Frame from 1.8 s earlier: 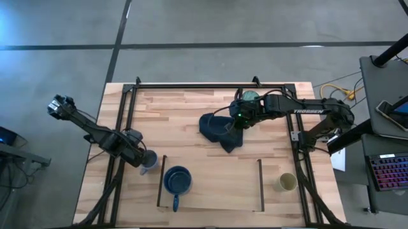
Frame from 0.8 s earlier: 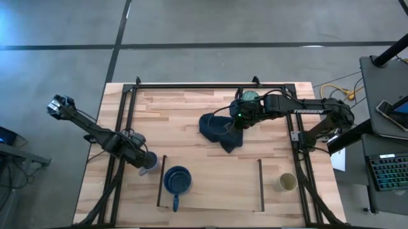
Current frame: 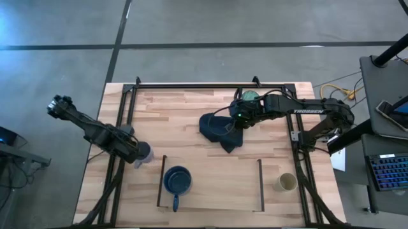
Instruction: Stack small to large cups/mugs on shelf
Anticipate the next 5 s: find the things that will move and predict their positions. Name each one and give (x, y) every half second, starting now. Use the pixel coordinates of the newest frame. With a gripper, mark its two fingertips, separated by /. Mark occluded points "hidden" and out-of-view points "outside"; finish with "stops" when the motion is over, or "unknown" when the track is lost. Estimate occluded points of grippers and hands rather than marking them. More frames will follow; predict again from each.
lavender mug: (144, 153) (163, 150) (183, 146) (201, 145) (211, 156) (208, 172) (207, 180) (208, 185) stops
robot's left gripper: (135, 150)/(135, 150) (145, 132)/(145, 132) (171, 123)/(171, 123) (192, 135)/(192, 135) (203, 152)/(203, 152) (197, 166)/(197, 166) (195, 173)/(195, 173) (194, 178)/(194, 178) (198, 182)/(198, 182) stops
robot's right gripper: (230, 126)/(232, 124) (230, 129)/(232, 127) (231, 142)/(233, 140) (241, 163)/(243, 161) (255, 177)/(256, 175) (246, 186)/(247, 183) (237, 182)/(237, 182) (233, 182)/(233, 182) (229, 189)/(229, 189) (226, 197)/(226, 197) (220, 194)/(220, 194)

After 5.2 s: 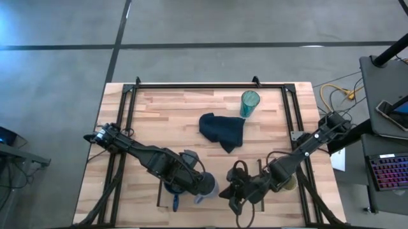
robot's left gripper: (197, 180)/(197, 180) (197, 180)/(200, 181) (197, 182)/(200, 183) (195, 183)/(197, 184) (194, 183)/(197, 185) (198, 185)/(201, 186) (197, 185)/(199, 186) (191, 186)/(194, 187) (192, 174)/(194, 175) stops
robot's right gripper: (220, 195)/(220, 195) (220, 195)/(220, 195) (219, 194)/(219, 194) (218, 192)/(218, 192) (216, 187)/(216, 187) (218, 182)/(218, 182) (218, 183)/(218, 183) (220, 182)/(220, 182) (217, 178)/(217, 178) stops

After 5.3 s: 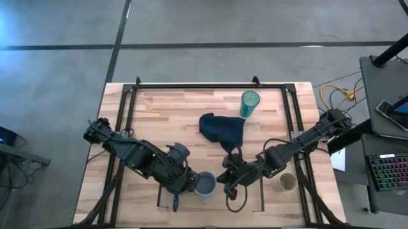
robot's left gripper: (191, 173)/(194, 175) (195, 172)/(197, 174) (209, 175)/(210, 179) (206, 169)/(206, 173) (212, 179)/(210, 182) (181, 151)/(180, 154) (165, 146)/(164, 149) (158, 144)/(157, 146) stops
robot's right gripper: (216, 180)/(216, 180) (221, 173)/(221, 173) (228, 162)/(228, 162) (237, 145)/(237, 145) (231, 144)/(231, 144) (246, 127)/(246, 127) (273, 137)/(273, 137) (277, 146)/(278, 145) (288, 162)/(289, 162) (302, 173)/(303, 173) (297, 176)/(299, 176)

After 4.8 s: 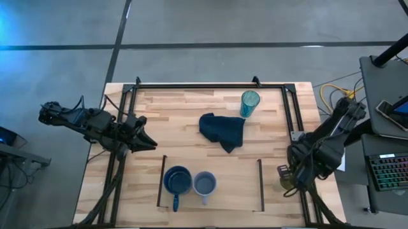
beige cup: (286, 183) (286, 183) (286, 183) (286, 183) (286, 183) (286, 183) (286, 183) (286, 183) (286, 183) (284, 183) (274, 185)
robot's left gripper: (157, 145)/(156, 147) (159, 146)/(158, 148) (163, 148)/(162, 150) (169, 147)/(168, 149) (177, 147)/(176, 149) (177, 148)/(177, 150) (175, 148)/(174, 150) stops
robot's right gripper: (297, 175)/(298, 175) (296, 177)/(297, 177) (294, 175)/(295, 174) (298, 159)/(299, 159) (298, 171)/(299, 171) (293, 182)/(298, 179) (297, 180)/(302, 178) (295, 180)/(301, 177) (293, 181)/(298, 179) (292, 182)/(295, 181) (295, 181)/(295, 181)

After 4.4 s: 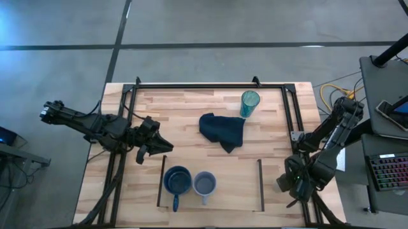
beige cup: (286, 183) (276, 185) (266, 187) (256, 190) (237, 184) (230, 184) (229, 181) (230, 178) (231, 175) stops
robot's right gripper: (292, 182)/(295, 181) (294, 182)/(294, 182) (300, 182)/(300, 182) (267, 180)/(267, 180) (244, 173)/(244, 173) (239, 173)/(239, 173) (238, 175)/(239, 171) (234, 176)/(235, 173) (234, 153)/(236, 149) (235, 149)/(235, 149) (245, 163)/(245, 162)

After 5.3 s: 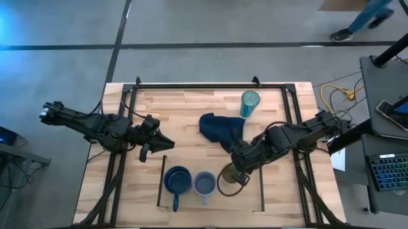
robot's left gripper: (175, 144)/(174, 146) (175, 144)/(174, 146) (175, 144)/(174, 146) (175, 144)/(174, 146) (175, 144)/(174, 146) (173, 148)/(172, 150) (174, 140)/(173, 141) (176, 131)/(176, 133) stops
robot's right gripper: (241, 168)/(241, 168) (242, 171)/(242, 171) (236, 167)/(236, 167) (237, 173)/(237, 172) (241, 155)/(241, 155) (244, 110)/(247, 109) (257, 97)/(263, 95) (255, 101)/(260, 99) (253, 101)/(258, 99) (257, 102)/(258, 101) (267, 99)/(267, 99)

